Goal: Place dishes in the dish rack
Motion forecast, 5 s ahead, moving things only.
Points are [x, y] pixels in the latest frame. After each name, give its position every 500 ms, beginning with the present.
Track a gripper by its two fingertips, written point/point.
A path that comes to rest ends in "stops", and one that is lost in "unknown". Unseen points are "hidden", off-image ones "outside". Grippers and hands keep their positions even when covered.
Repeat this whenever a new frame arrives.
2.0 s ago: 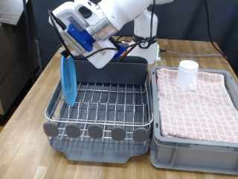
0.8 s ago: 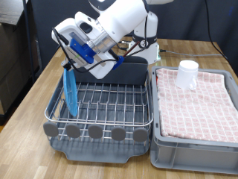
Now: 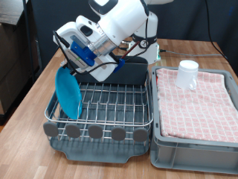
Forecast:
gripper: [65, 69]/[68, 72] [61, 66]/[80, 78] [60, 64]/[84, 76] [59, 54]/[84, 64] [73, 49]/[100, 54] [86, 37]/[114, 41] [106, 33]/[134, 37] [143, 28]/[171, 30] [171, 17]/[200, 20] [182, 14]/[210, 17] [192, 20]/[219, 22]

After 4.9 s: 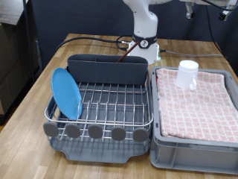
white mug: [187, 75] [187, 75] [187, 75] [187, 75] [187, 75] [187, 75] [187, 75] hidden hidden hidden [193, 62]
gripper: [190, 18]/[217, 20] [195, 36]/[220, 37] [198, 48]/[221, 47] [195, 58]/[218, 57] [193, 69]/[216, 68] [192, 78]/[214, 76] [186, 83]/[206, 80] [179, 86]/[199, 83] [183, 86]/[192, 85] [188, 83]/[189, 83] [191, 75]/[193, 75]

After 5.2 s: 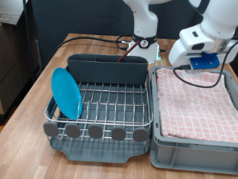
white mug: [193, 62] [188, 65] [183, 68] [178, 70] [174, 71] [169, 79] [162, 93] [155, 106] [146, 115] [143, 122] [142, 129]
gripper: [192, 72]/[194, 72] [191, 63]/[193, 63] [183, 66]/[185, 66] [175, 76]/[178, 76] [172, 76]/[175, 76] [167, 84]/[170, 85] [160, 99]/[162, 100] [152, 112]/[154, 113] [142, 120]/[145, 121] [137, 130]/[140, 130] [138, 136]/[141, 137]

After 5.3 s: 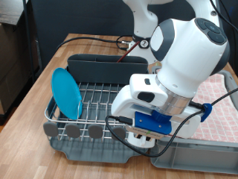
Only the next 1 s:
white mug: [142, 133] [140, 144] [140, 144]
gripper: [138, 137]/[143, 138] [138, 135]/[157, 139] [138, 126]/[170, 132]

